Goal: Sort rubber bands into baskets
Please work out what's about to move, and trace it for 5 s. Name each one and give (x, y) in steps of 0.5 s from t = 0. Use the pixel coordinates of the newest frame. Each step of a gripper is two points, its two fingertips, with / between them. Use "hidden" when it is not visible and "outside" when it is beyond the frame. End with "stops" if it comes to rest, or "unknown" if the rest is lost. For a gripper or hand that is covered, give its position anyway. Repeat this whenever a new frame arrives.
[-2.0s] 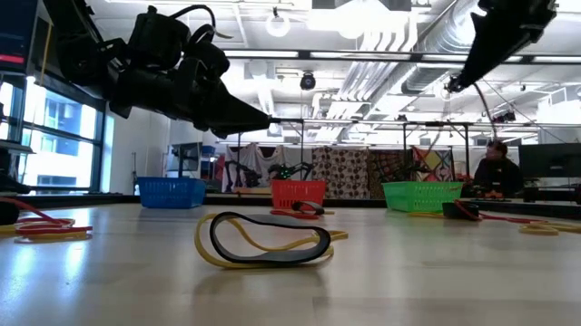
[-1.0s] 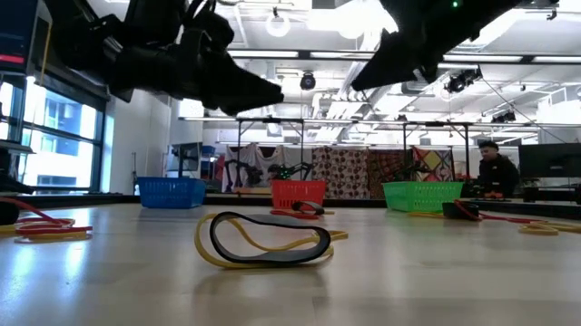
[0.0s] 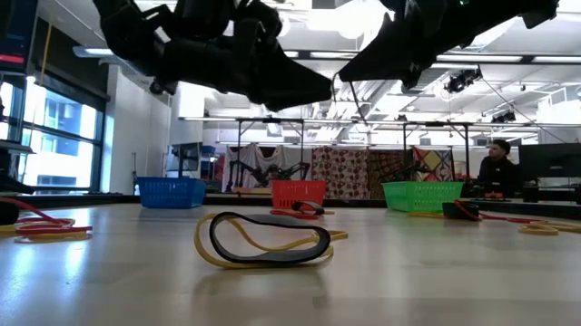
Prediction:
thin red rubber band: (351, 111) (350, 110) (352, 111) (326, 134) (271, 136) (225, 143) (208, 137) (187, 154) hidden hidden hidden
robot's left gripper: (332, 94)/(331, 85) (345, 90)/(344, 86) (343, 95)/(343, 95) (324, 108)/(324, 108) (270, 110)/(270, 110) (229, 121)/(229, 121) (204, 112)/(204, 112) (190, 134)/(190, 134) (175, 164)/(175, 164) (173, 172)/(173, 172) (174, 187)/(174, 187)
robot's right gripper: (342, 77)/(342, 77) (341, 76)/(341, 76) (341, 75)/(341, 76) (342, 79)/(346, 86) (346, 88)/(352, 95) (348, 92)/(354, 99) stops

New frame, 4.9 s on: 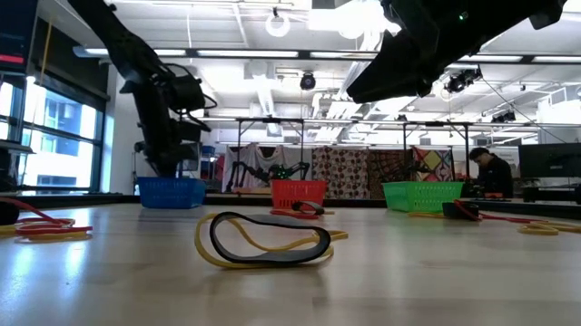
robot's left gripper: (172, 187)/(172, 187) (178, 192)/(179, 192) (180, 186)/(183, 188) (181, 171)/(185, 174) (200, 143)/(200, 143) (148, 116)/(144, 114) (18, 102)/(6, 95) outside outside outside outside

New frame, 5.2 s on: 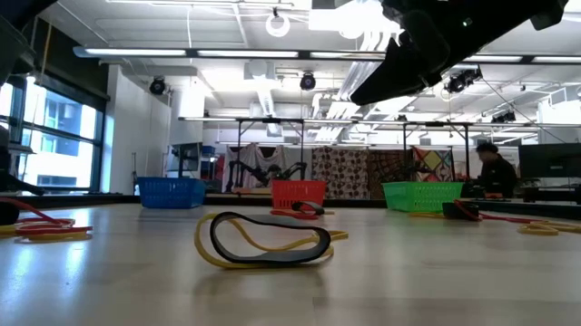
yellow rubber band: hidden hidden hidden hidden (86, 154) (216, 133) (263, 117) (287, 114) (296, 121) (304, 129) (317, 139)
robot's left gripper: outside outside outside outside (148, 106)/(148, 106) (243, 65)/(243, 65) (282, 54)/(282, 54) (291, 60)/(291, 60) (298, 74)/(298, 74) (296, 83)/(296, 81) (293, 83)/(293, 81)
robot's right gripper: (353, 100)/(356, 103) (354, 101)/(356, 103) (355, 103)/(358, 105) (356, 104)/(358, 107) (353, 99)/(355, 104) (346, 92)/(346, 93) (310, 107)/(313, 113) (288, 72)/(296, 85) (289, 91)/(292, 95) (295, 100)/(295, 100) (309, 113)/(309, 113)

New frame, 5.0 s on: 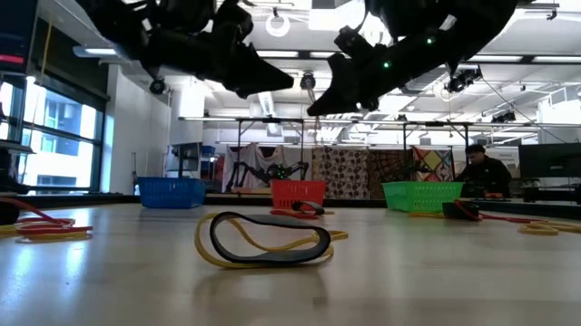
yellow rubber band: (317, 139) (385, 143) (420, 163) (423, 174) (418, 183) hidden hidden hidden hidden hidden hidden
robot's left gripper: (293, 83)/(293, 81) (271, 88)/(270, 86) (264, 91)/(263, 89) (264, 89)/(263, 86) (266, 75)/(265, 72) (265, 76)/(265, 73) (265, 77)/(265, 73) (265, 80)/(264, 77) (264, 94)/(263, 91) (263, 99)/(262, 96) (263, 99)/(262, 96)
robot's right gripper: (309, 113)/(309, 113) (375, 114)/(375, 114) (409, 146)/(409, 146) (419, 167)/(419, 167) (415, 178)/(415, 178) (423, 208)/(423, 208) (418, 205)/(427, 204) (391, 147)/(392, 147) (371, 127)/(371, 127) (414, 116)/(414, 116) (502, 110)/(503, 111)

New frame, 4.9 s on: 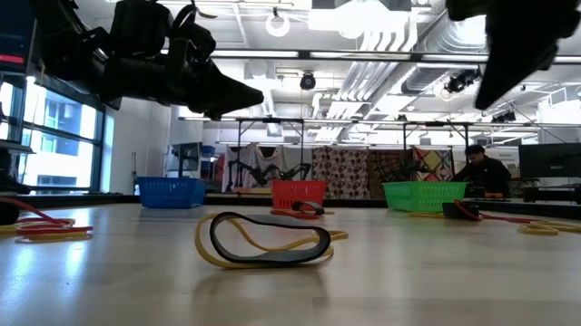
wide black rubber band: hidden hidden hidden hidden (408, 147) (298, 127) (300, 138) (299, 172) hidden hidden hidden
robot's right gripper: (482, 107)/(482, 108) outside outside outside (404, 143)/(404, 143) (301, 125)/(301, 125) (304, 138)/(304, 138) (299, 166)/(299, 166) (306, 185)/(306, 185) (304, 185)/(307, 185) (296, 173)/(299, 173)

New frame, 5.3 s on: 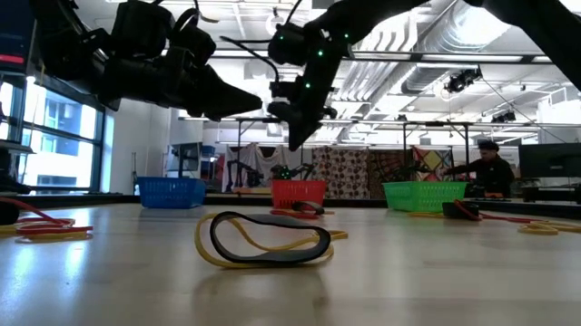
robot's left gripper: (261, 105)/(260, 103) (261, 104)/(259, 102) (258, 118)/(257, 117) (257, 150)/(257, 150) (269, 171)/(269, 171) (275, 199)/(275, 199) (278, 197)/(276, 200) (280, 211)/(279, 214) (282, 210)/(279, 215) (278, 215)/(275, 218) (270, 217)/(270, 217)
robot's right gripper: (292, 149)/(293, 149) (299, 161)/(299, 161) (334, 152)/(334, 152) (350, 163)/(350, 163) (346, 156)/(346, 156) stops

